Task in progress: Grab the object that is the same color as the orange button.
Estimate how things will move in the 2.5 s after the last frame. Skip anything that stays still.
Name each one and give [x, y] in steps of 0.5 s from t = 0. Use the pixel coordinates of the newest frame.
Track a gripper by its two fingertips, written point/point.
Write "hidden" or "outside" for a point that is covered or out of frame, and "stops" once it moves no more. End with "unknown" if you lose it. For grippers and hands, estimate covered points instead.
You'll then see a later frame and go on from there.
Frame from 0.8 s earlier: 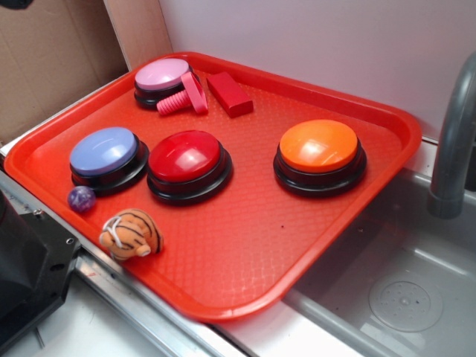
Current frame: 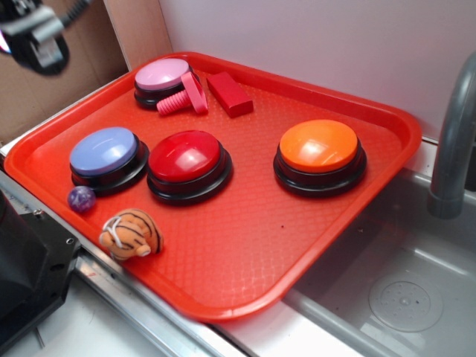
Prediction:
orange plush tiger: [131, 234] [131, 234] [131, 234] [125, 200] [119, 165] [113, 131]
robot's right gripper: [24, 55]/[57, 68] [77, 155]/[123, 171] [104, 206]/[157, 225] [113, 236]/[171, 255] [119, 241]/[158, 254] [115, 169]/[151, 180]

